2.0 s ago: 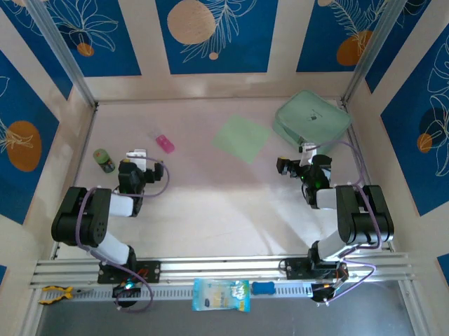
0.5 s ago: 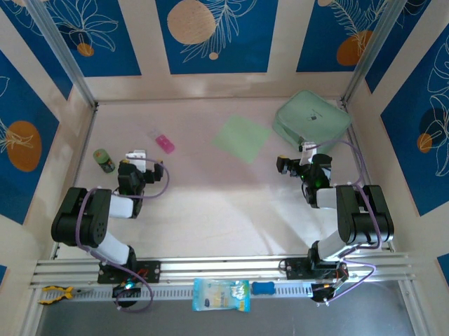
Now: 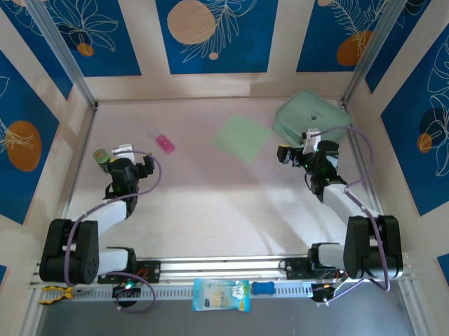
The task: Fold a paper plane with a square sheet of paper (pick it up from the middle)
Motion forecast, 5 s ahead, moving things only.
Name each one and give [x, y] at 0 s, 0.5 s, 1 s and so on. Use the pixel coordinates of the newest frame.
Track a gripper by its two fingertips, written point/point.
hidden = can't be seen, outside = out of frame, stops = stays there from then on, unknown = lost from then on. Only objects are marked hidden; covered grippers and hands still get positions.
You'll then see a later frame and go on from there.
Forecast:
green square paper: [242, 139] [242, 139] [242, 139] [242, 139] [236, 152] [231, 166] [225, 177] [222, 182] [214, 194] stops
robot's left gripper: [119, 160]/[144, 155] [130, 156]/[152, 146] [147, 167]/[163, 155] [145, 165]/[162, 153] [143, 171]/[161, 159] [147, 172]/[164, 160] [150, 173]/[166, 161] [152, 174]/[168, 163] [159, 175]/[175, 165] [185, 177]/[205, 175] [202, 189]/[224, 193]
robot's right gripper: [282, 146]/[305, 145] [263, 141]/[278, 150] [241, 138]/[256, 146] [231, 139]/[247, 146] [232, 150]/[248, 156] [222, 185]/[239, 187] [223, 175]/[239, 178] [221, 184]/[237, 186] [213, 197]/[229, 197] [237, 176]/[255, 178] [248, 178]/[269, 184]

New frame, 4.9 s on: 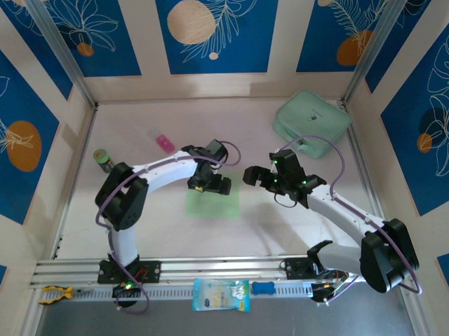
green square paper: [213, 195] [213, 195] [213, 195] [213, 195] [213, 195] [213, 195] [213, 194] [218, 193] [229, 189] [241, 183] [241, 183]
robot's left gripper: [201, 188]/[223, 192] [199, 193]/[221, 195] [201, 192]/[223, 194] [201, 193]/[223, 195] [201, 193]/[223, 195] [201, 193]/[223, 195] [204, 193]/[221, 195] [211, 192]/[219, 193] [227, 187]/[235, 187] [234, 181]/[241, 180] [237, 181]/[242, 178]
robot's right gripper: [247, 176]/[268, 182] [249, 181]/[269, 188] [248, 183]/[269, 190] [245, 185]/[266, 191] [245, 185]/[266, 192] [245, 186]/[266, 192] [246, 185]/[267, 191] [252, 177]/[274, 184] [260, 175]/[281, 183] [264, 167]/[283, 176] [260, 169]/[276, 178]

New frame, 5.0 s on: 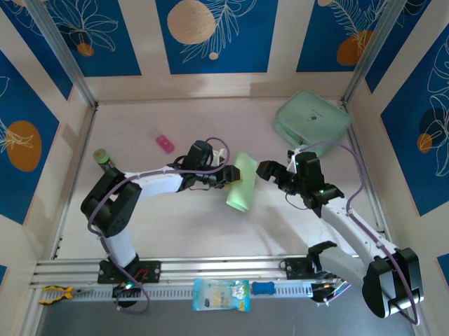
green square paper: [241, 183] [237, 187] [232, 191] [227, 195] [223, 196] stops
robot's left gripper: [236, 181]/[242, 178] [234, 189]/[239, 185] [223, 196]/[229, 192] [215, 195]/[226, 191] [210, 194]/[219, 192] [207, 197]/[217, 195] stops
robot's right gripper: [260, 168]/[276, 178] [254, 172]/[269, 182] [248, 177]/[262, 187] [242, 178]/[257, 187] [236, 180]/[250, 189] stops

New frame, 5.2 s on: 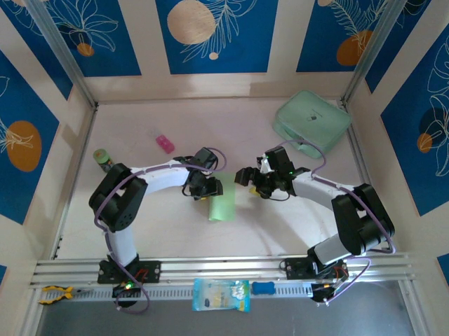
robot's left gripper: [206, 197]/[218, 195] [206, 197]/[218, 195] [206, 197]/[218, 195] [206, 197]/[218, 195] [206, 197]/[218, 195] [206, 197]/[218, 195] [206, 195]/[220, 193] [220, 178]/[220, 178] [227, 186]/[227, 186] [223, 195]/[223, 195] [224, 192]/[224, 192]
robot's right gripper: [236, 182]/[250, 190] [236, 182]/[250, 191] [236, 183]/[251, 191] [238, 185]/[245, 189] [231, 192]/[231, 192] [227, 196]/[227, 196] [232, 195]/[232, 195] stops

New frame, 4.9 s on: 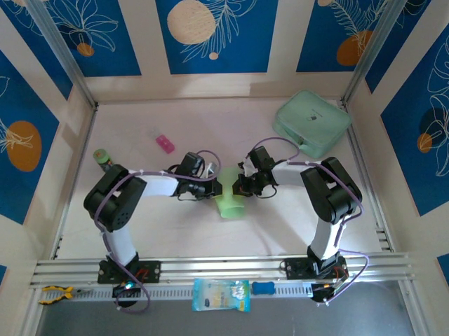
robot's left gripper: [223, 193]/[223, 193] [222, 200]/[222, 200] [222, 201]/[222, 201] [223, 207]/[223, 207] [223, 206]/[223, 206] [223, 212]/[223, 212] [222, 209]/[222, 209] [222, 215]/[222, 215] [217, 222]/[217, 222] [221, 189]/[221, 189] [221, 189]/[221, 189]

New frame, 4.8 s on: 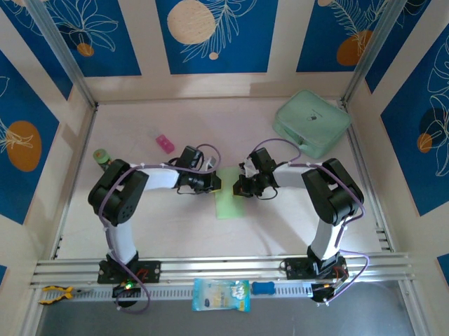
robot's left gripper: [222, 188]/[222, 188] [221, 188]/[221, 188] [219, 180]/[219, 180] [220, 178]/[221, 178] [221, 177]/[221, 177] [218, 173]/[218, 173] [213, 168]/[213, 168] [214, 166]/[214, 166] [221, 191]/[221, 191] [218, 194]/[218, 194] [221, 198]/[221, 198]

